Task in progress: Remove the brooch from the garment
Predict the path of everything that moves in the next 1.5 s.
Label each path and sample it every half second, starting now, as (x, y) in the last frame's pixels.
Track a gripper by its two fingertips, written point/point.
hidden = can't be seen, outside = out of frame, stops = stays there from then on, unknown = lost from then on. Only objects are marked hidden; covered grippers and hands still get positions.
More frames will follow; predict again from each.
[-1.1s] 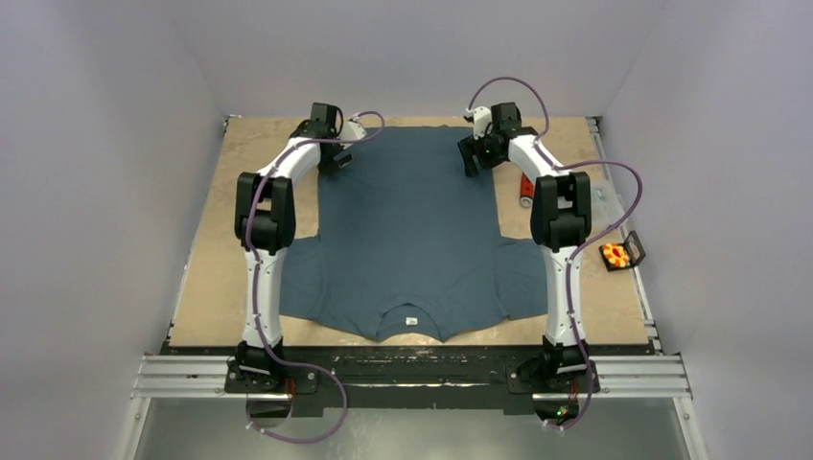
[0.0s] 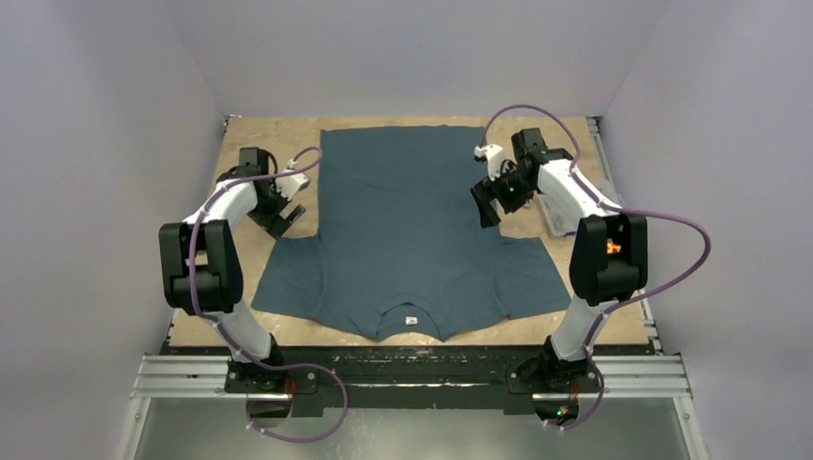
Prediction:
robot's right gripper: (483, 223)/(505, 207) (505, 247)/(528, 232) (511, 260)/(533, 245) (515, 261)/(537, 246)

